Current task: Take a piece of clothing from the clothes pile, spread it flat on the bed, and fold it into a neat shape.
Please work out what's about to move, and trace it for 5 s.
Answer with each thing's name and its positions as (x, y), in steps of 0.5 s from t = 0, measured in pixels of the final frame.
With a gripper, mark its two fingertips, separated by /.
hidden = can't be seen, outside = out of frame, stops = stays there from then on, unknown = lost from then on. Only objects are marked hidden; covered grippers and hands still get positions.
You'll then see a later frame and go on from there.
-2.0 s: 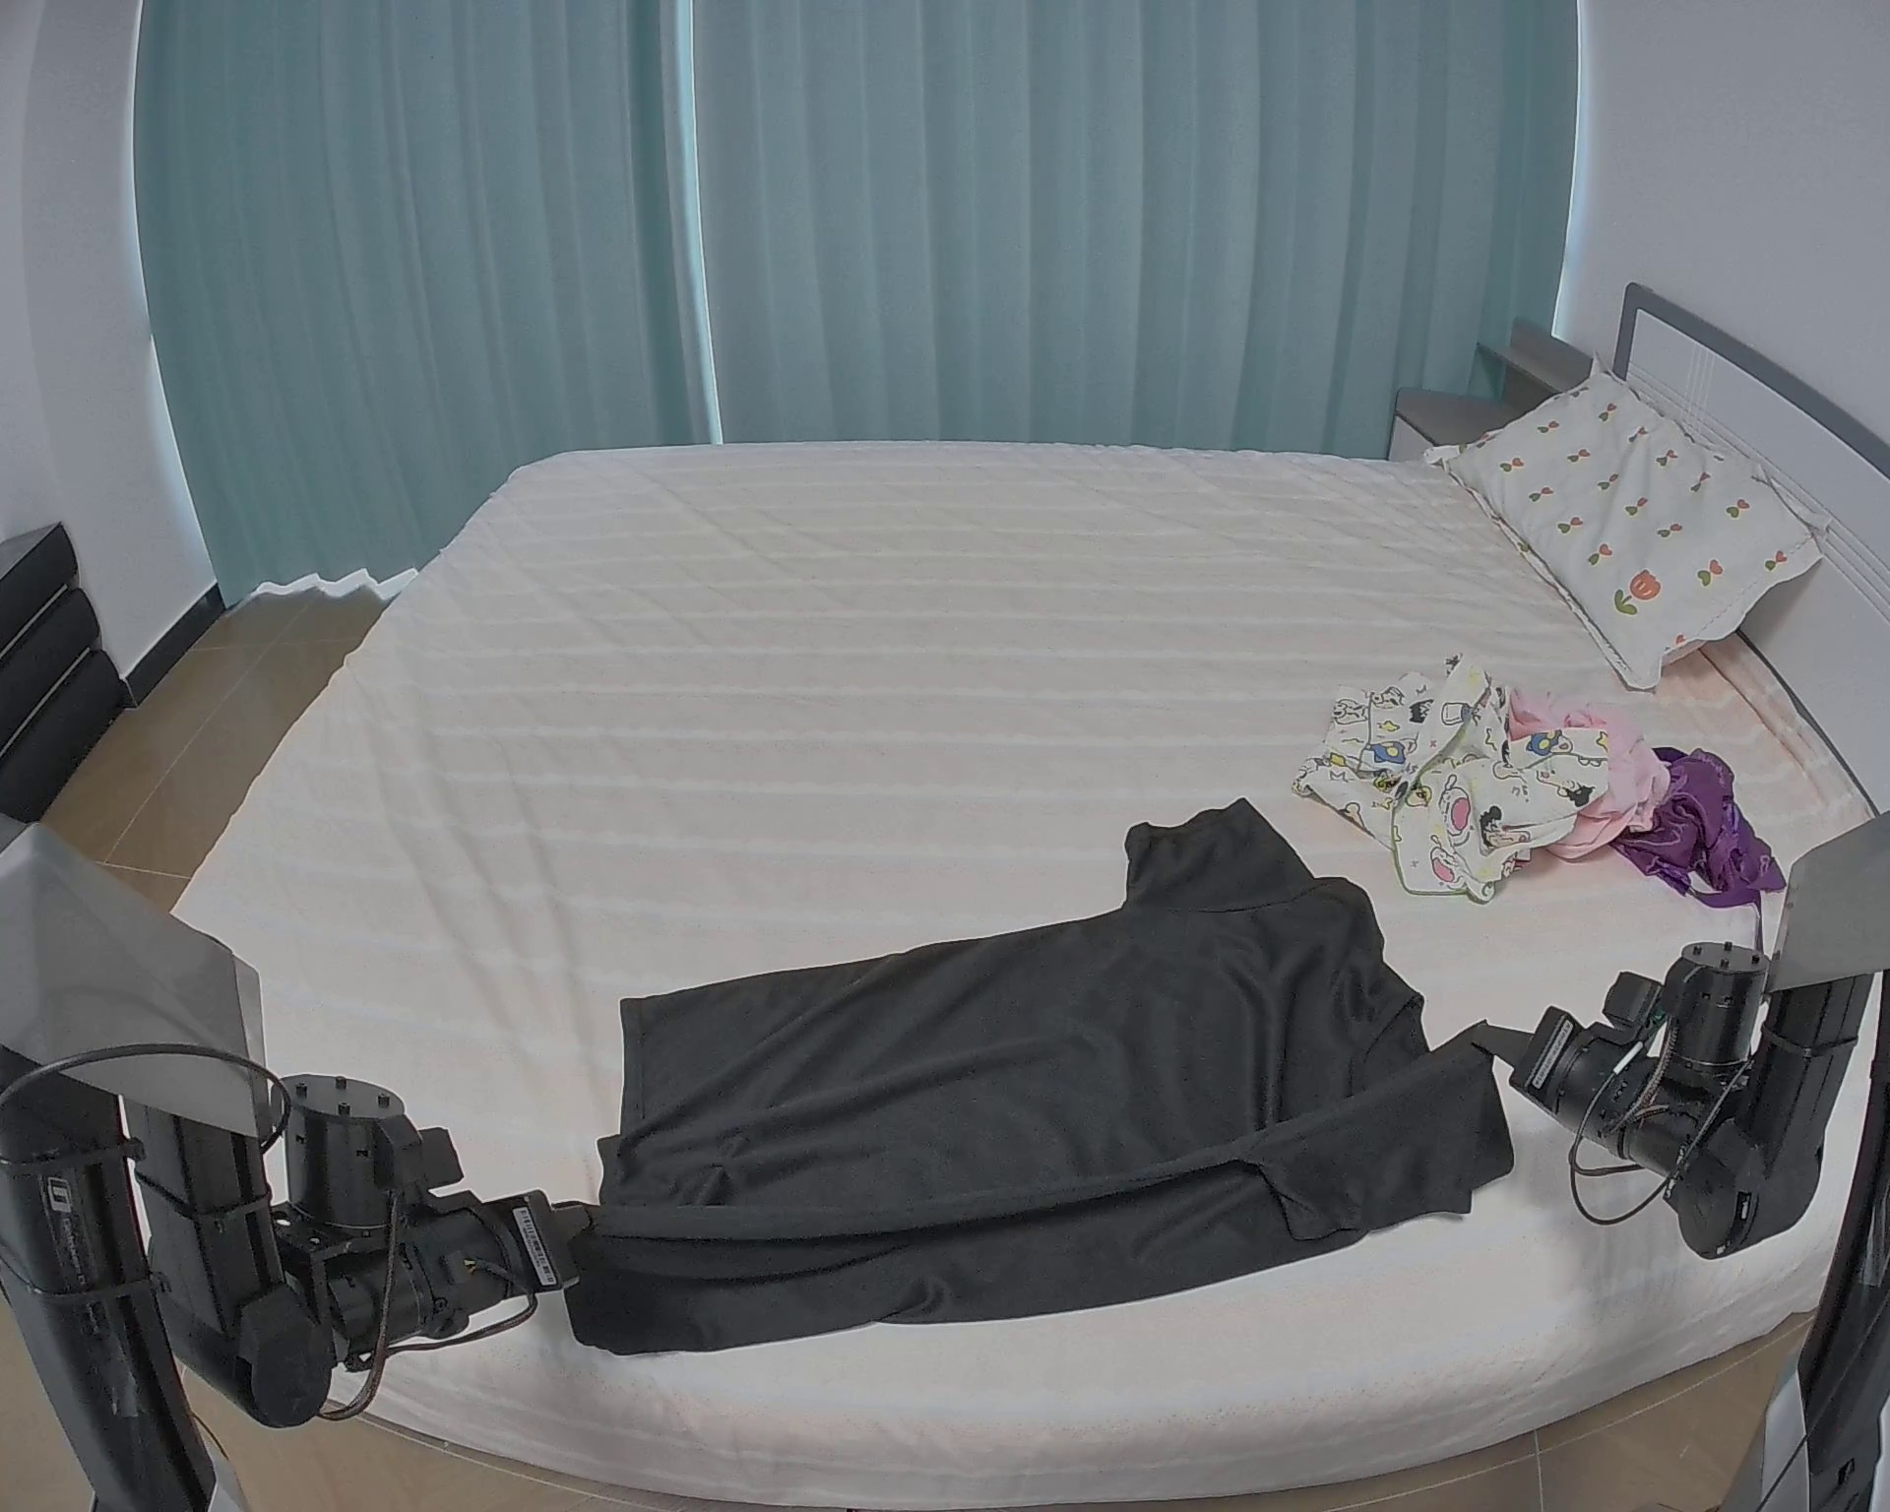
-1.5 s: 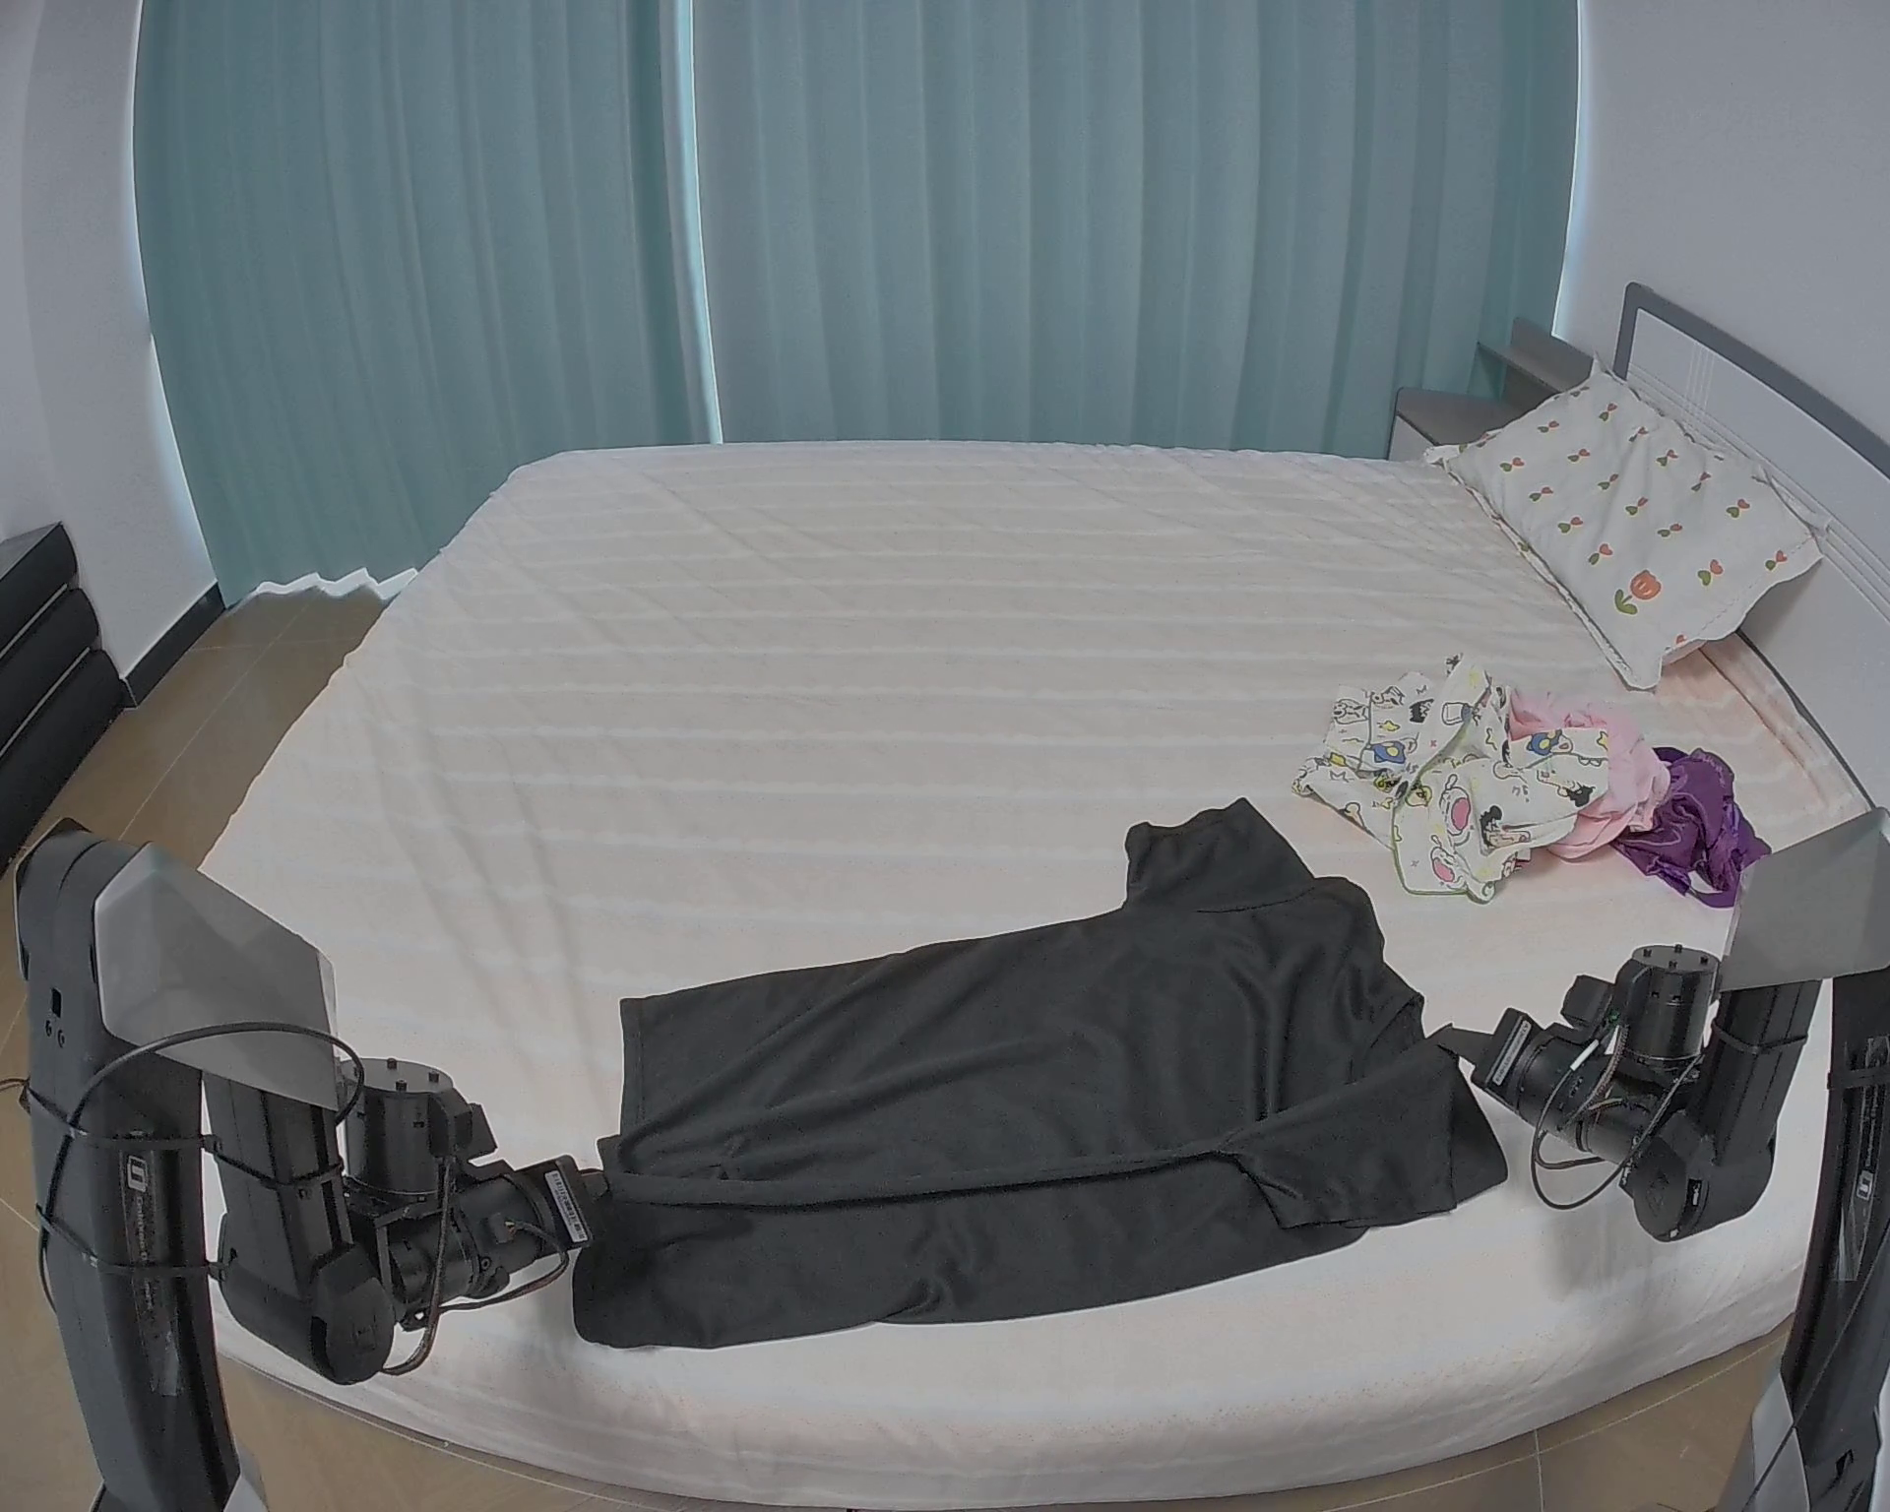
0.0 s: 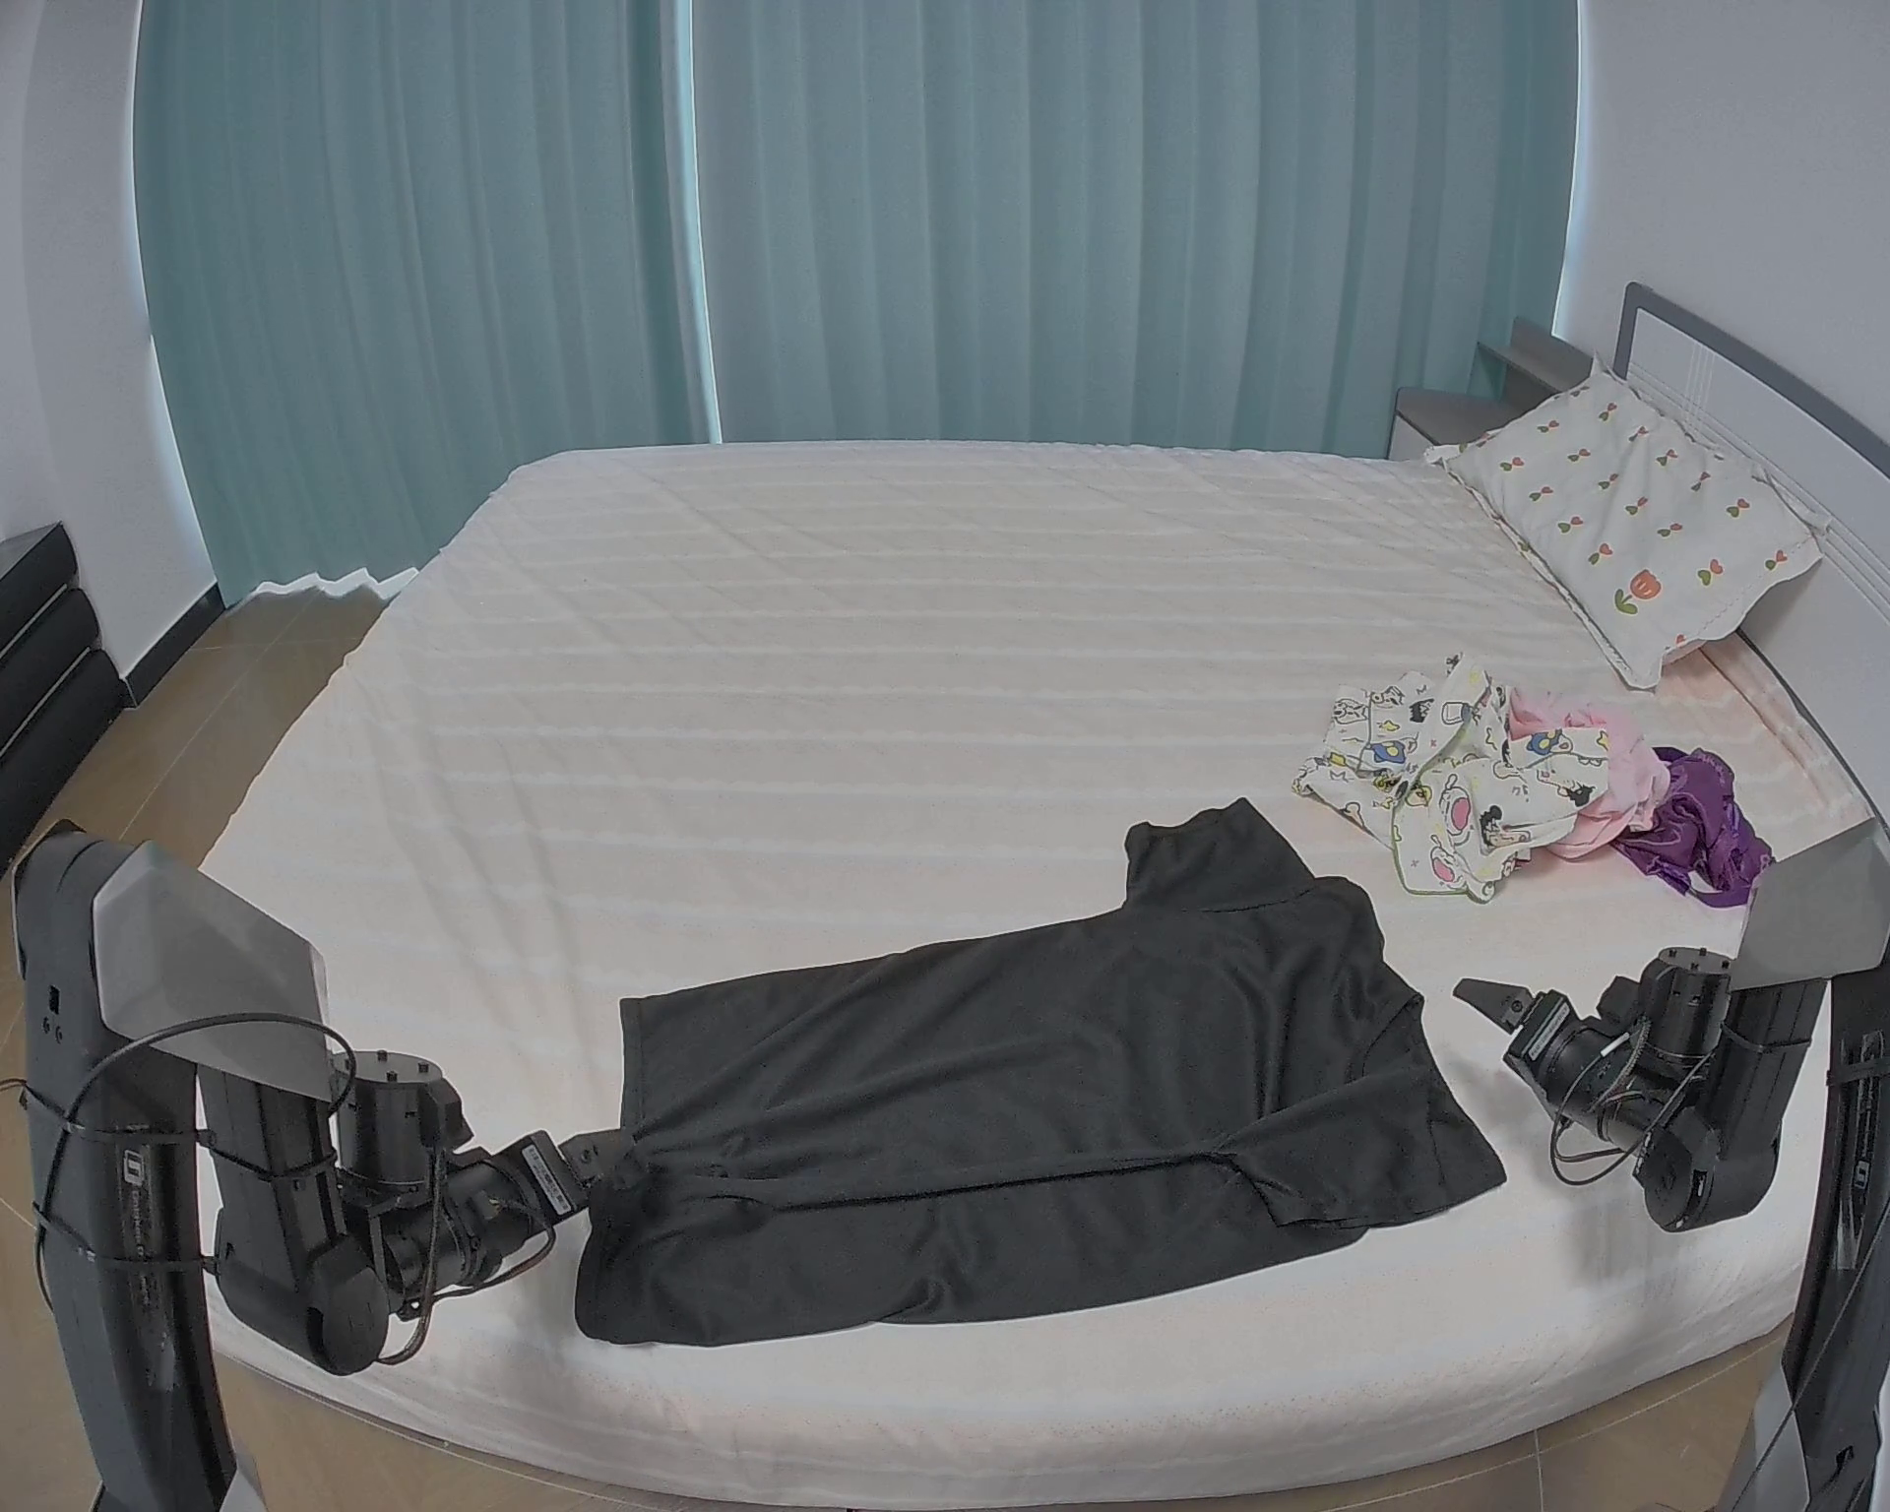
black t-shirt: (1063, 1101) (1057, 1144) (1052, 1186) (1037, 1215) (1031, 1217) (1031, 1217) (1019, 1210) stops
robot's left gripper: (529, 1193)/(623, 1139) (505, 1160)/(592, 1097) (507, 1165)/(595, 1102) (513, 1155)/(602, 1092) (542, 1123)/(638, 1073) (579, 1129)/(636, 1105) (571, 1030)/(576, 1027) (555, 1009)/(560, 1006) (563, 1036)/(568, 1033) (560, 1054)/(565, 1051) (562, 1060)/(567, 1056)
robot's right gripper: (1463, 986)/(1509, 1053) (1460, 964)/(1500, 1040) (1457, 970)/(1496, 1046) (1450, 973)/(1491, 1049) (1443, 984)/(1486, 1060) (1444, 985)/(1486, 1060) (1444, 985)/(1486, 1060) (1425, 967)/(1469, 1039) (1336, 938)/(1410, 986) (1272, 918)/(1353, 962) (1261, 939)/(1321, 974)

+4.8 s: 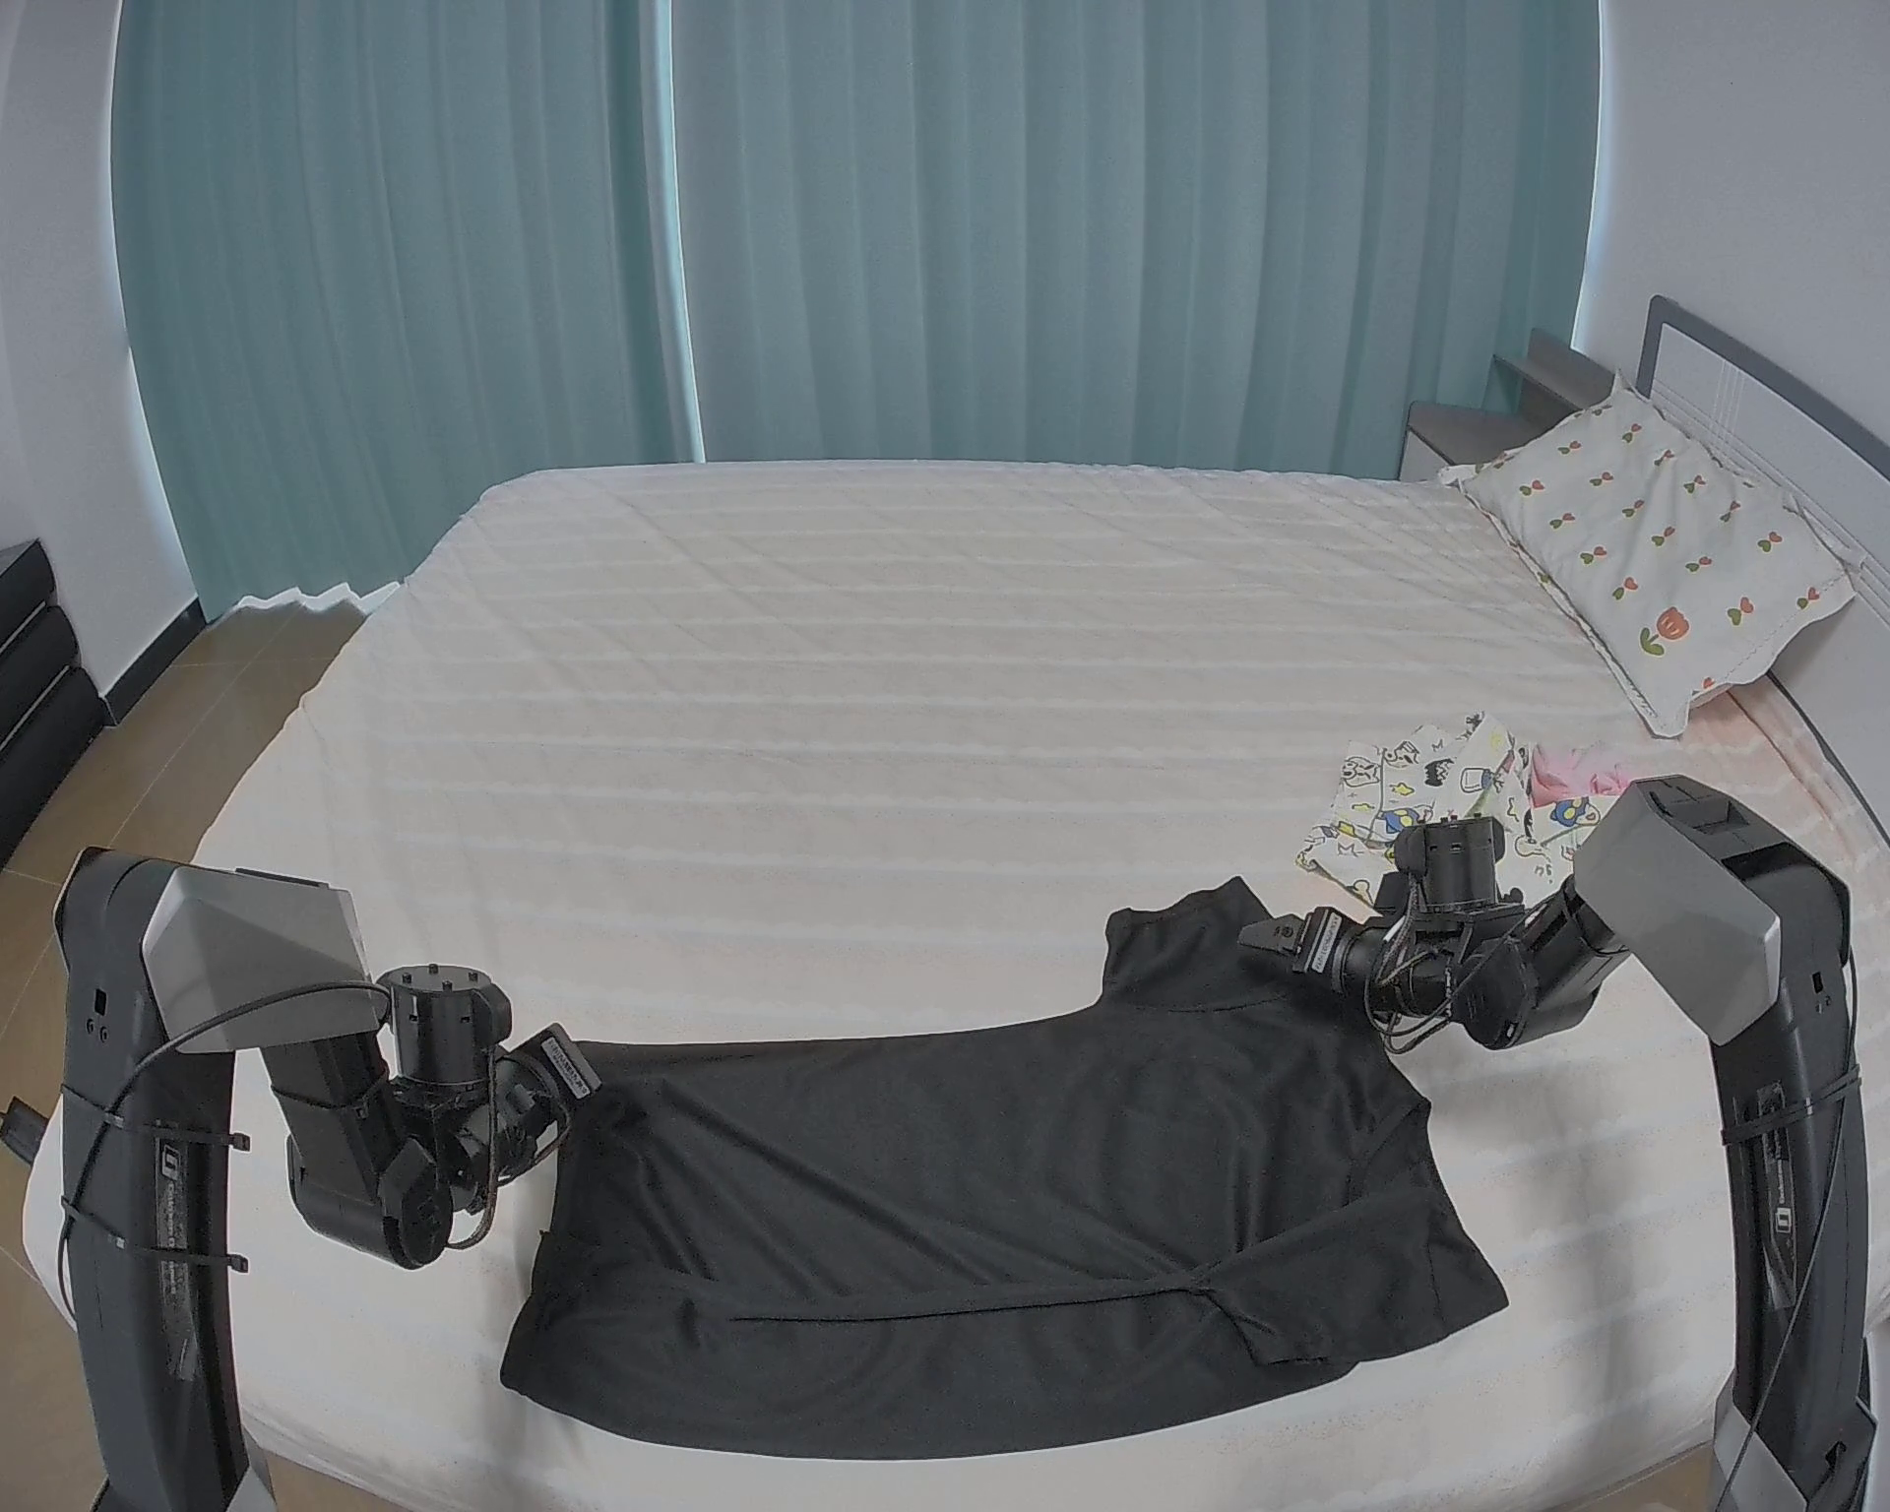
black t-shirt: (1016, 1208) (1016, 1208) (1013, 1204) (1010, 1200) (1007, 1196) (1009, 1193) (1012, 1209) (1022, 1246) (1029, 1268) stops
robot's left gripper: (560, 1059)/(566, 1056) (560, 1053)/(565, 1050) (535, 1024)/(540, 1020) (524, 1017)/(529, 1014) (520, 1015)/(525, 1012) (530, 1001)/(535, 998) (521, 1033)/(527, 1030) (499, 1134)/(506, 1133) (517, 1242)/(523, 1242) (473, 1281)/(588, 1270) (427, 1220)/(518, 1165)
robot's right gripper: (1250, 935)/(1331, 981) (1301, 955)/(1307, 958) (1340, 919)/(1345, 923) (1359, 931)/(1364, 934) (1379, 920)/(1384, 923) (1405, 916)/(1410, 920) (1416, 939)/(1420, 942) (1427, 1034)/(1433, 1036) (1417, 1114)/(1423, 1116) (1369, 1104)/(1455, 1131) (1364, 1012)/(1445, 1057)

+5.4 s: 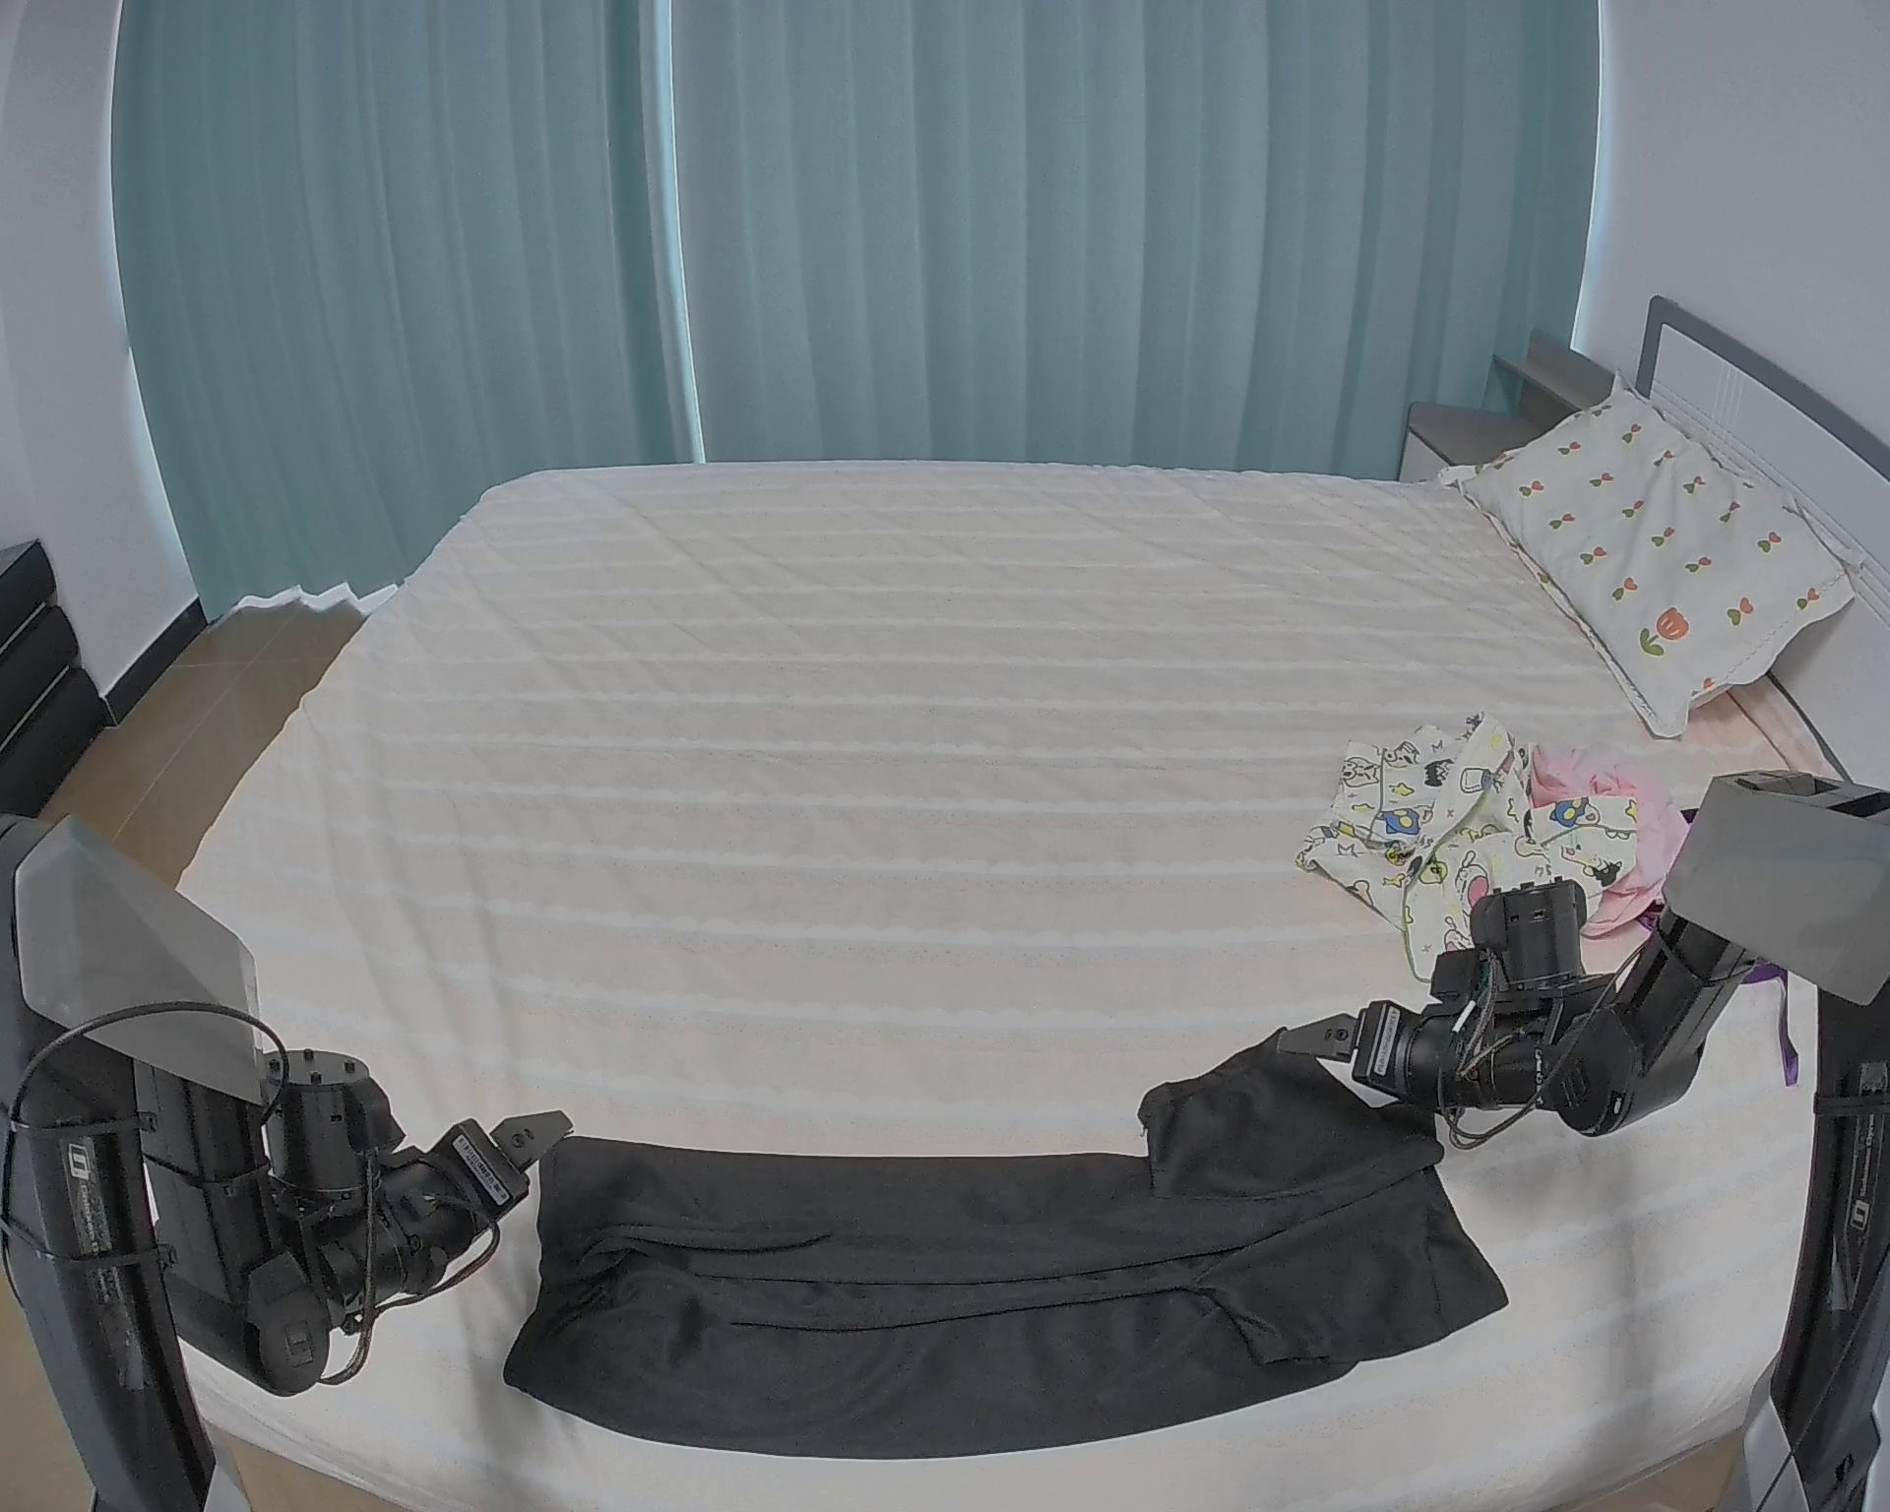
black t-shirt: (1031, 1273) (1024, 1275) (1018, 1278) (1010, 1282) (1010, 1282) (1010, 1282) (1010, 1228) (1010, 1211) stops
robot's left gripper: (481, 1195)/(561, 1122) (500, 1224)/(583, 1154) (511, 1240)/(596, 1173) (519, 1257)/(608, 1192) (523, 1266)/(613, 1203) (520, 1274)/(611, 1211) (513, 1297)/(605, 1234) (513, 1307)/(612, 1250) (526, 1293)/(533, 1290) (523, 1326)/(530, 1324) (473, 1346)/(592, 1309)
robot's right gripper: (1286, 1038)/(1373, 1075) (1327, 1095)/(1338, 1099) (1366, 1117)/(1372, 1119) (1412, 1166)/(1417, 1167) (1412, 1181)/(1434, 1185) (1402, 1108)/(1475, 1176) (1403, 1104)/(1459, 1184) (1396, 1141)/(1454, 1219) (1394, 1144)/(1452, 1220) (1388, 1166)/(1448, 1238) (1390, 1199)/(1457, 1269)

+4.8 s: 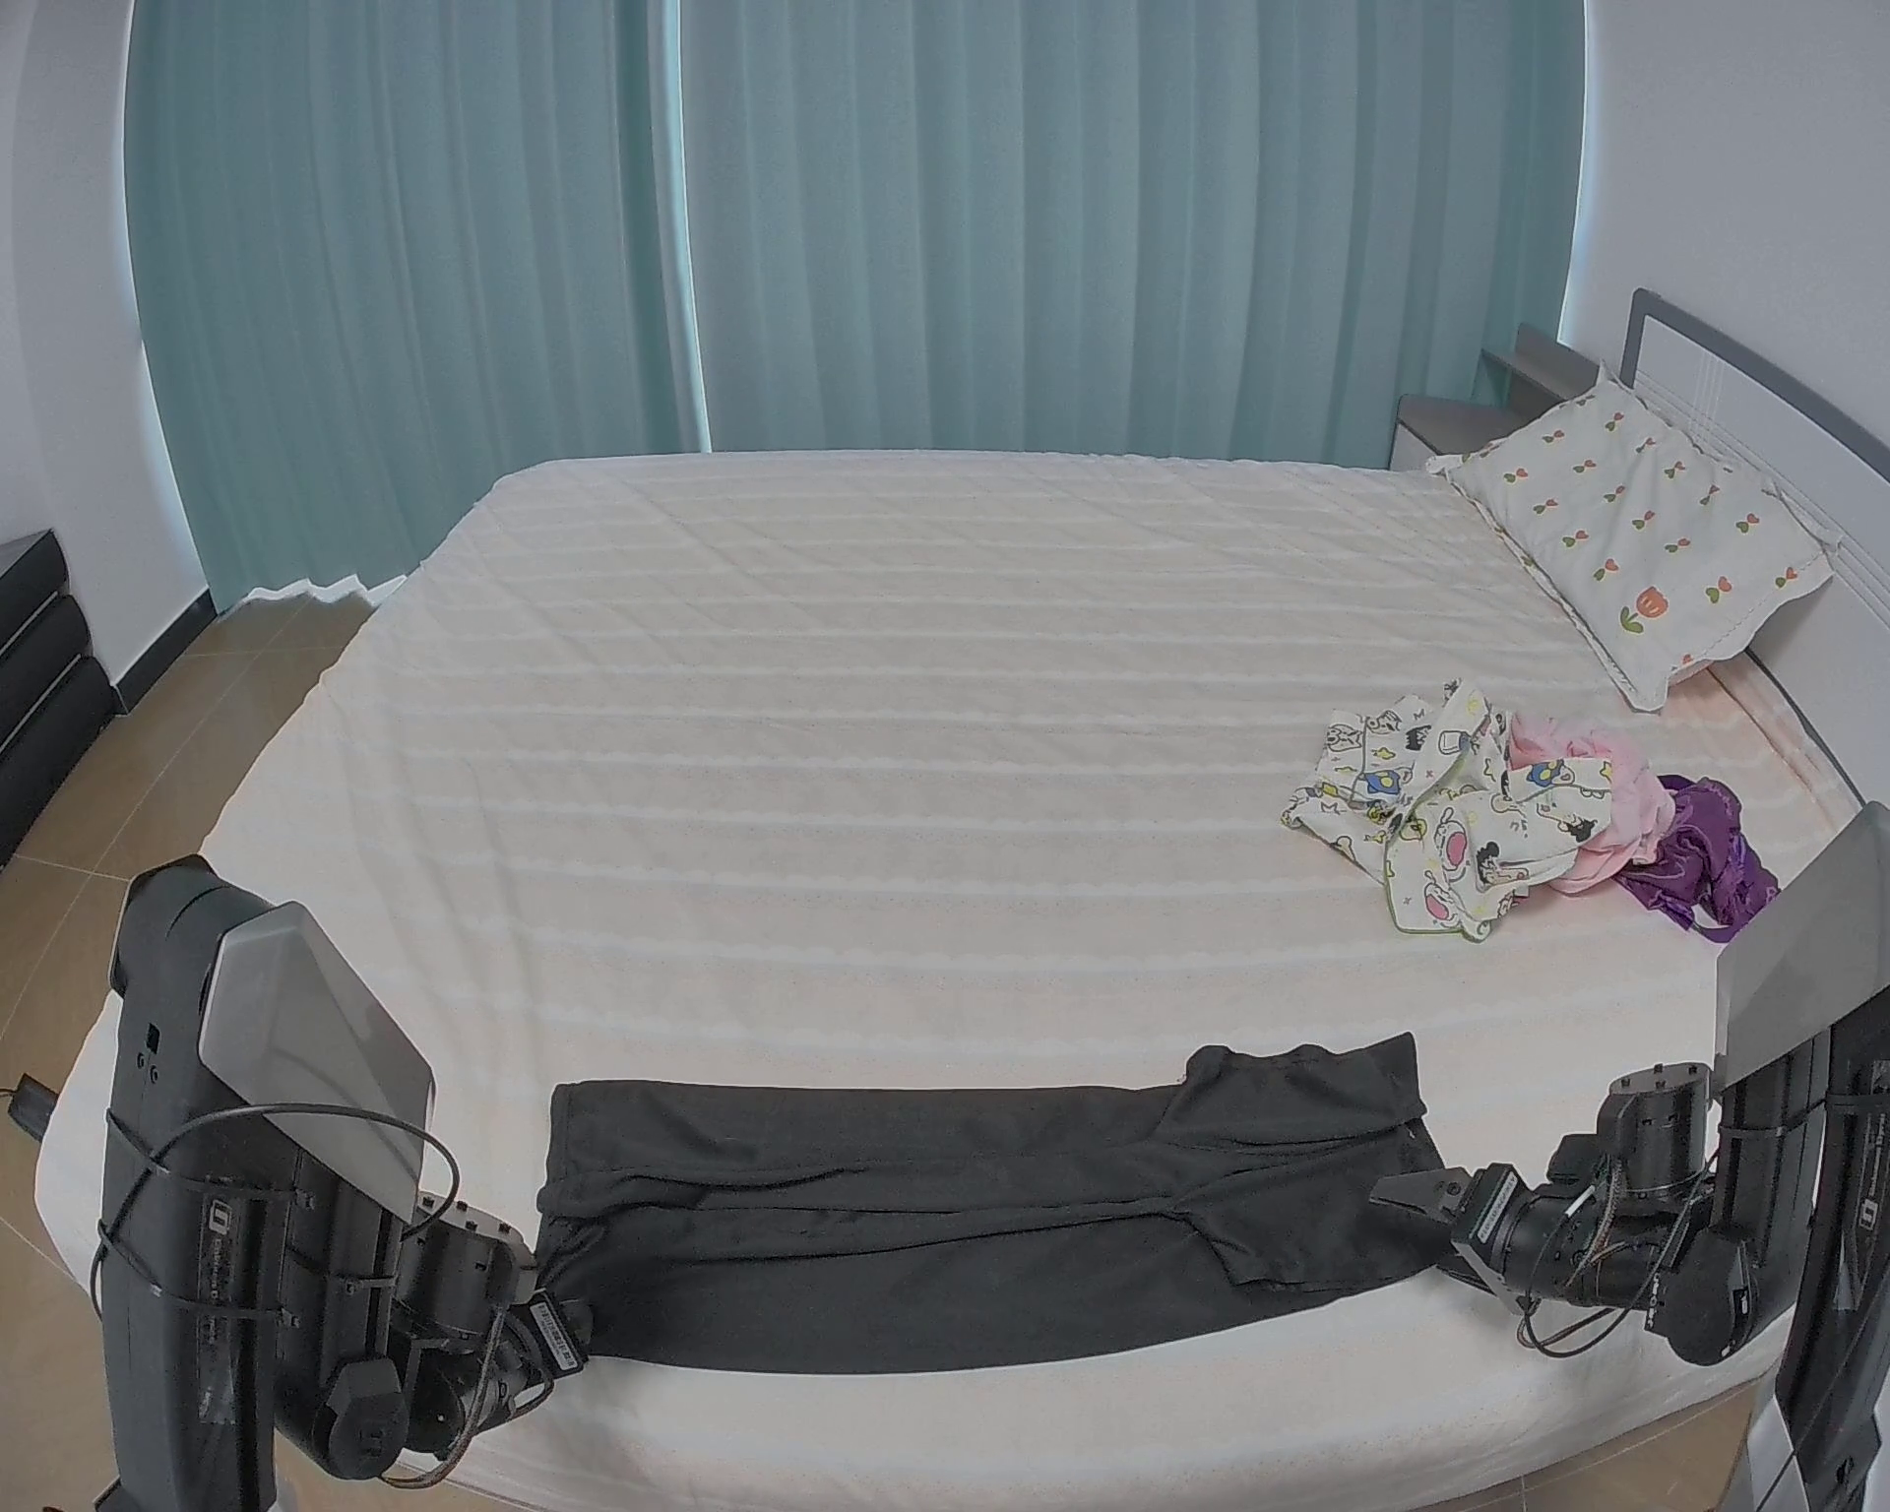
robot's left gripper: (482, 1340)/(576, 1312) (480, 1339)/(597, 1300) (488, 1346)/(604, 1307) (490, 1344)/(604, 1303) (515, 1337)/(622, 1284) (533, 1306)/(541, 1303) (511, 1328)/(519, 1325) (498, 1354)/(507, 1353) (470, 1352)/(558, 1331) (420, 1201)/(528, 1156) (513, 1121)/(610, 1072)
robot's right gripper: (1381, 1189)/(1444, 1259) (1382, 1207)/(1456, 1272) (1387, 1221)/(1420, 1247) (1417, 1255)/(1423, 1258) (1415, 1258)/(1420, 1261) (1416, 1266)/(1421, 1269) (1421, 1278)/(1427, 1281) (1431, 1315)/(1437, 1317) (1391, 1279)/(1478, 1313) (1424, 1211)/(1511, 1258) (1434, 1183)/(1511, 1237)

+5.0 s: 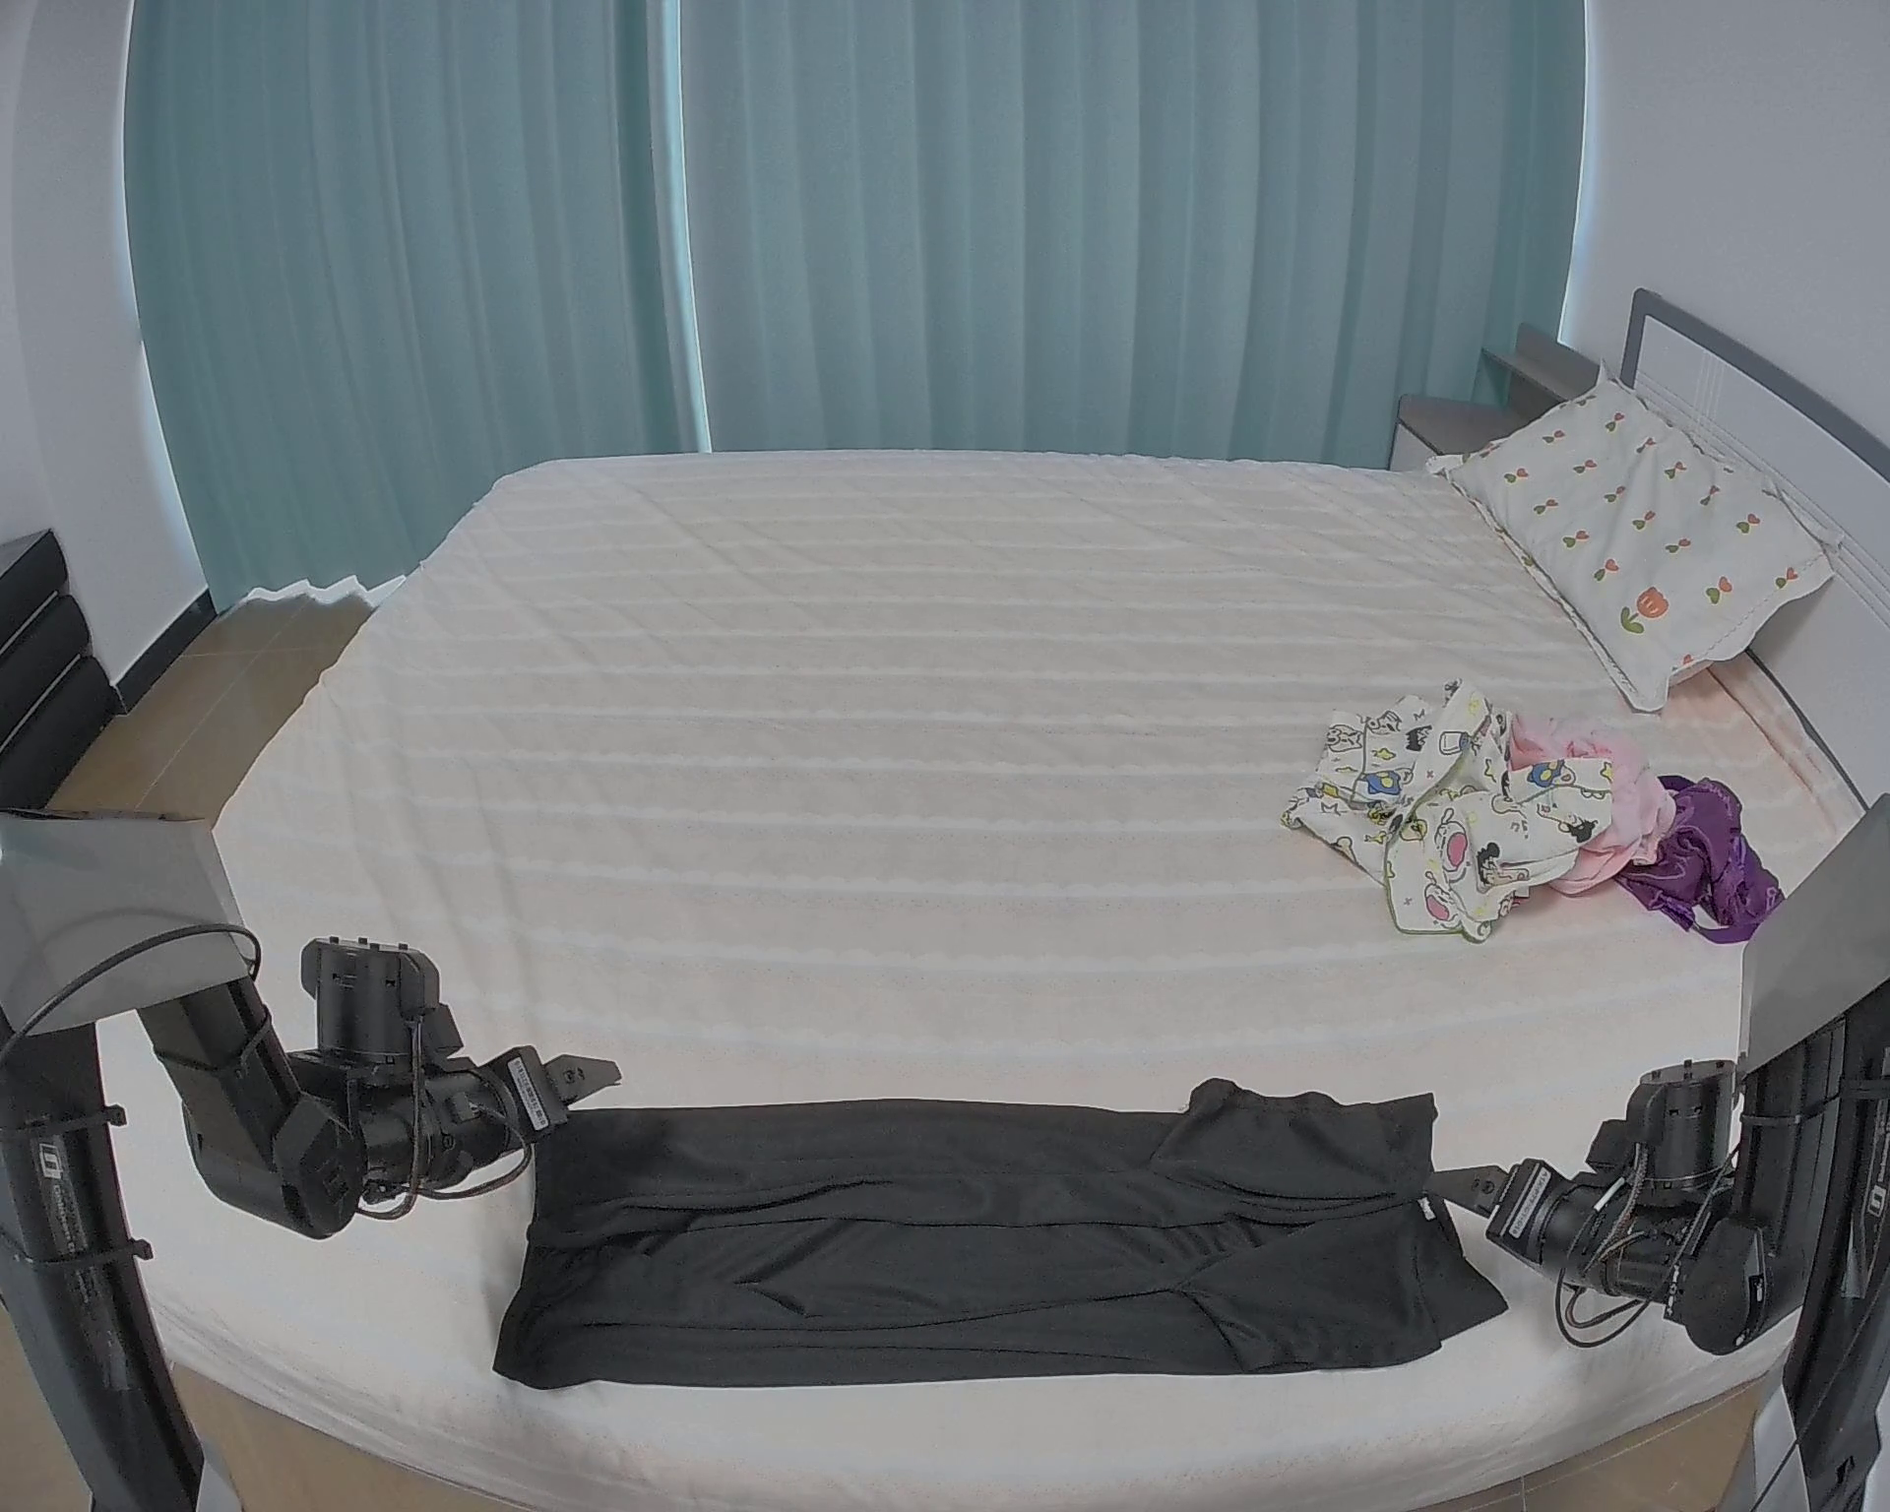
robot's left gripper: (513, 1121)/(610, 1072) (534, 1152)/(629, 1109) (568, 1129)/(574, 1127) (553, 1088)/(557, 1084) (519, 1126)/(598, 1057) stops
robot's right gripper: (1434, 1183)/(1511, 1237) (1418, 1209)/(1496, 1259) (1413, 1211)/(1493, 1261) (1418, 1207)/(1497, 1258) (1461, 1139)/(1533, 1198) (1377, 1069)/(1455, 1121) (1292, 1097)/(1376, 1142) (1367, 1169)/(1372, 1170) (1341, 1155)/(1416, 1186) (1327, 1076)/(1405, 1133) (1360, 1081)/(1373, 1092)

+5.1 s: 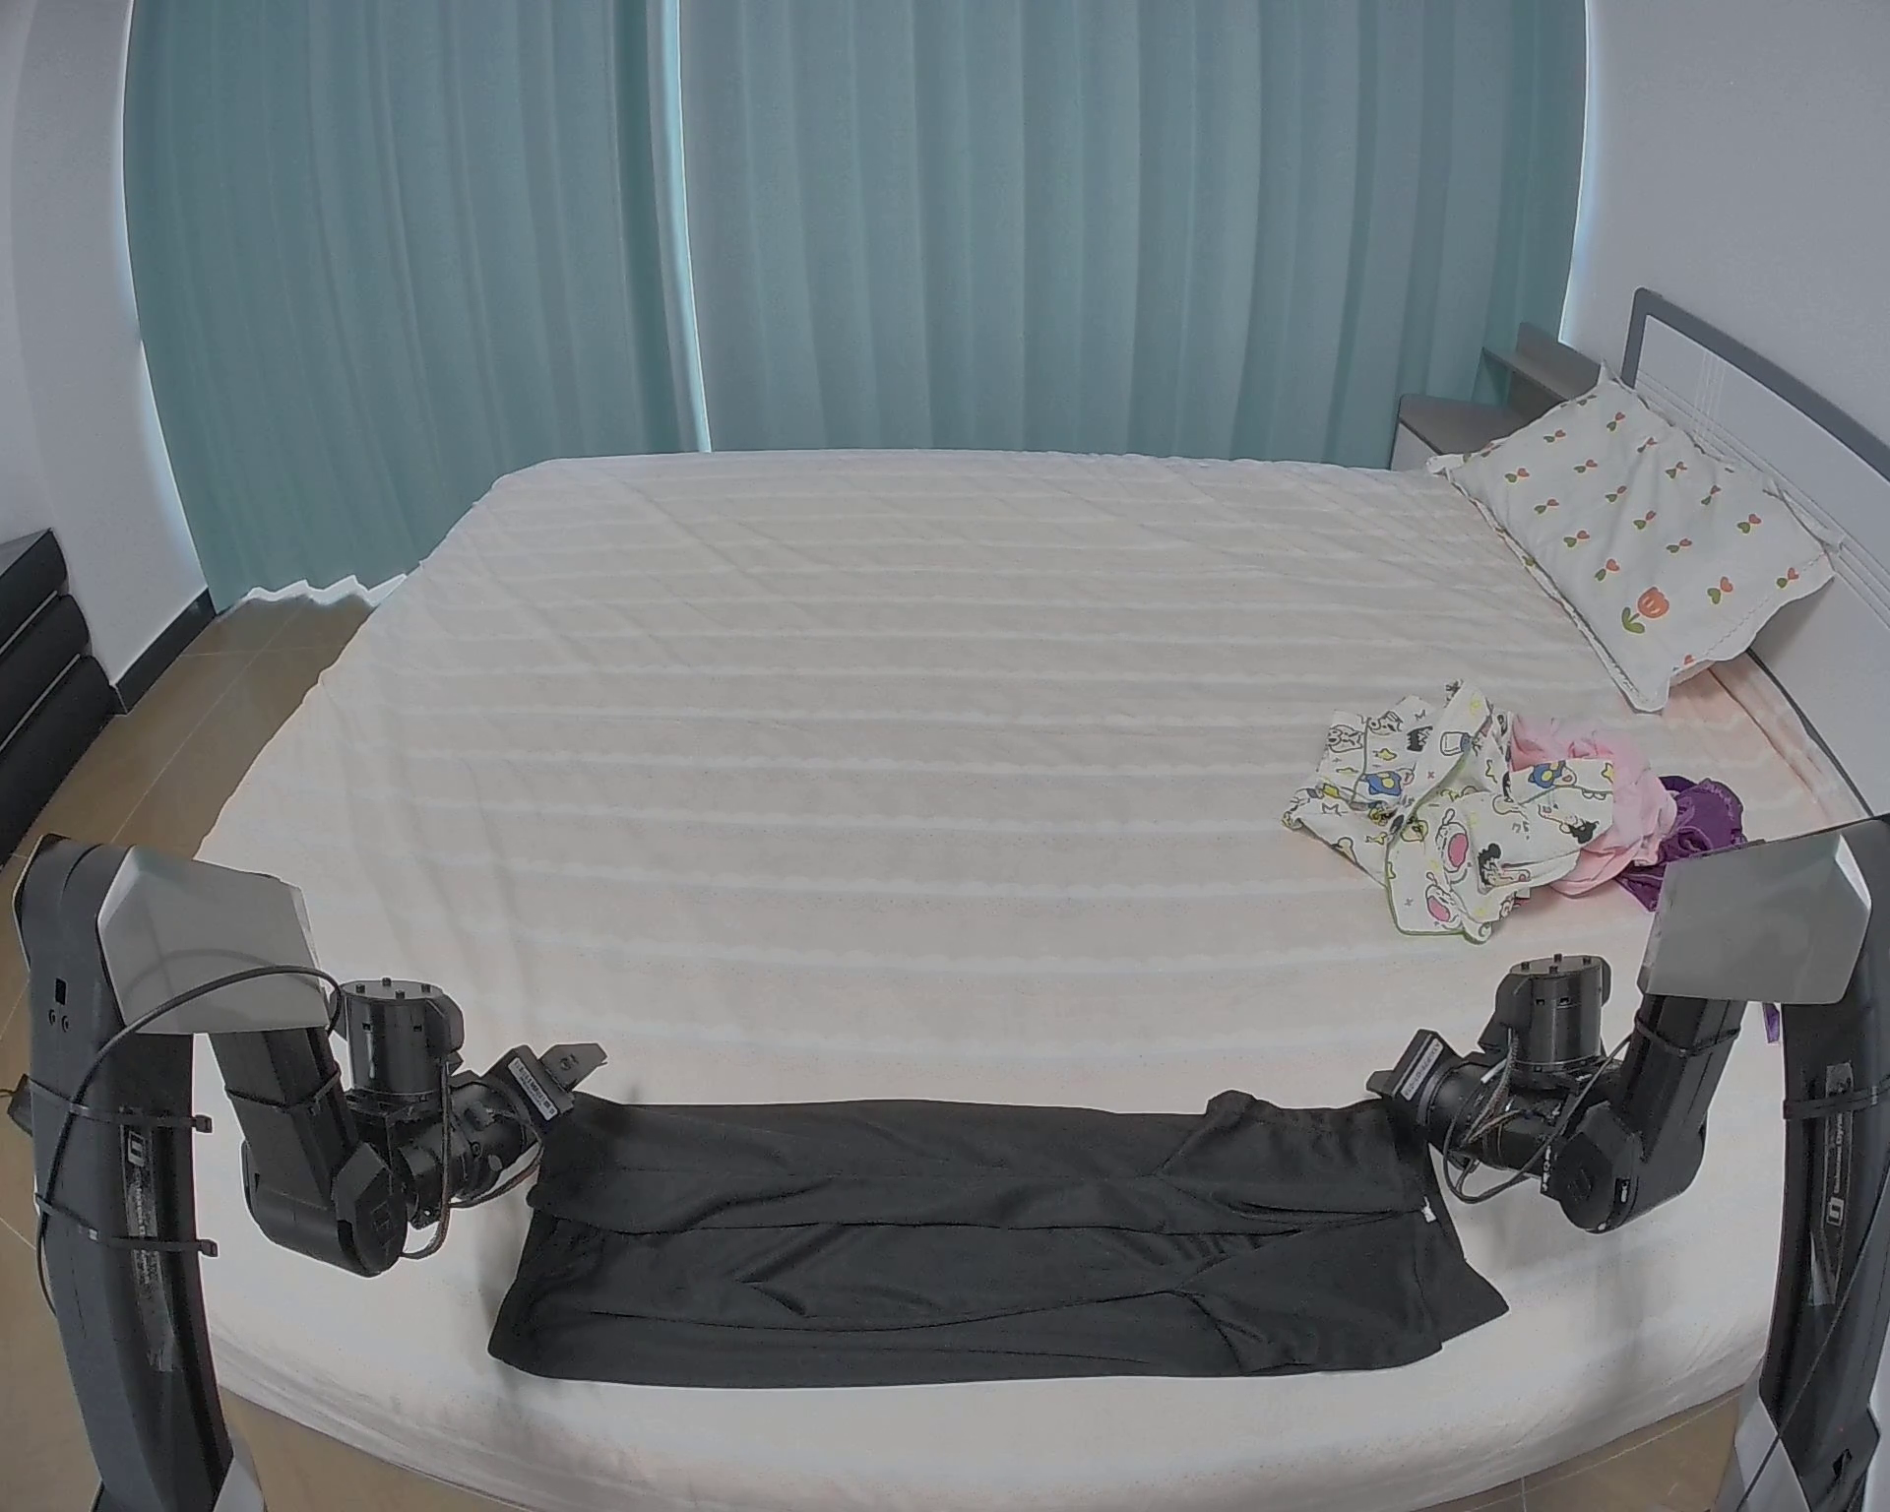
robot's right gripper: (1374, 1079)/(1378, 1082) (1386, 1087)/(1398, 1098) (1336, 1075)/(1397, 1132) (1379, 1092)/(1383, 1095) (1381, 1090)/(1392, 1101) (1316, 1023)/(1395, 1083) (1165, 1029)/(1274, 1055) (1195, 1069)/(1217, 1071) (1183, 1056)/(1189, 1056) (1166, 996)/(1277, 1015) (1286, 1009)/(1376, 1074)

